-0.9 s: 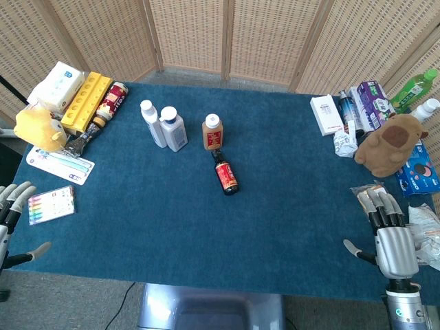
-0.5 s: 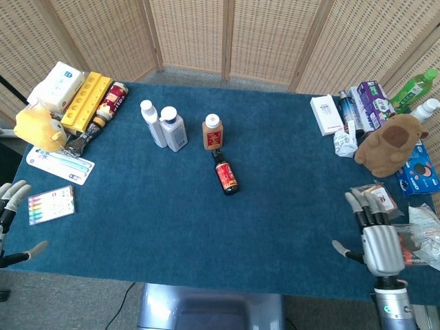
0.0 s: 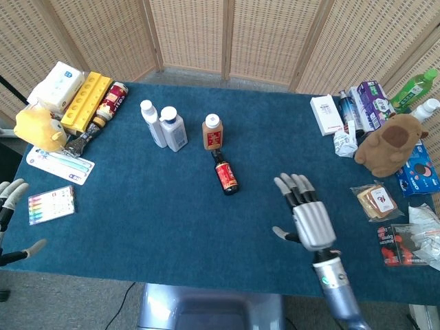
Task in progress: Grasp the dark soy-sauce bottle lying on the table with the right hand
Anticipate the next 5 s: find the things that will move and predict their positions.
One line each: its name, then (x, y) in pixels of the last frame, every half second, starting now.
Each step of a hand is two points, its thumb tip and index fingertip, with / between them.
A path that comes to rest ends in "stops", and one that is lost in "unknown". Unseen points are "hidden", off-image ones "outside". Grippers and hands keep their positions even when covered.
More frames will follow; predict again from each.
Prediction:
dark soy-sauce bottle: (225, 173) (225, 173) (225, 173) (225, 173) (225, 173) (229, 169) stops
left robot hand: (45, 241)/(27, 184) (45, 239)/(27, 184) (44, 238)/(27, 183) (43, 237)/(26, 182) (43, 237)/(25, 181) (43, 237)/(25, 181) (44, 237)/(27, 181) (43, 235)/(26, 180) (41, 234)/(22, 179) stops
right robot hand: (274, 228)/(276, 179) (238, 209)/(239, 162) (225, 202)/(228, 157) (220, 196)/(227, 152) (220, 195)/(226, 152) (232, 188)/(239, 145) (235, 186)/(241, 144) (231, 186)/(236, 144) (228, 184)/(232, 142) (228, 183)/(232, 150) (232, 181)/(237, 153)

